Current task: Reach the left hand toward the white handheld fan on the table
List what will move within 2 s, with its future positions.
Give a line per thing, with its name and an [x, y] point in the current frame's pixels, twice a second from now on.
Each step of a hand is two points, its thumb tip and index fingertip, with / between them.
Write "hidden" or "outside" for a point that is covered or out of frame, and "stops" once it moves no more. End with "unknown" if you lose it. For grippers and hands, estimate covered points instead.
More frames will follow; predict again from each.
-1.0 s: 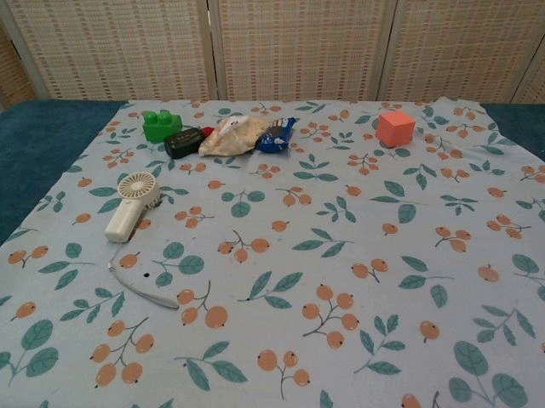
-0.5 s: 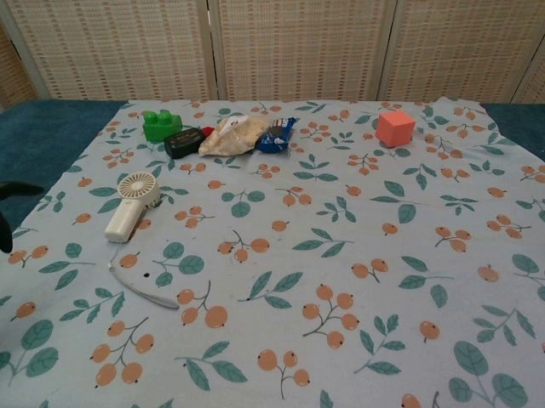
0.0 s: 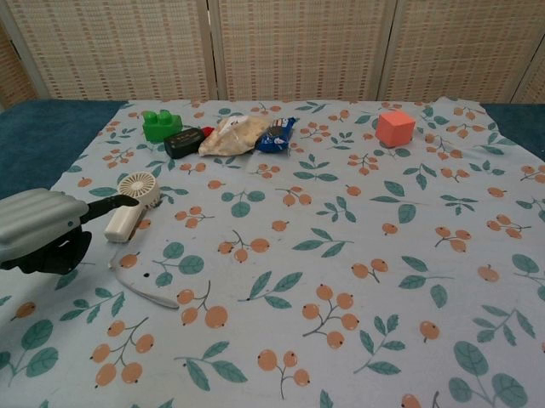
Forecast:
robot hand: [88, 235]/[138, 202] [87, 227]/[132, 197] [83, 229]/[129, 199] [81, 226]/[127, 195] [79, 216]/[126, 184]

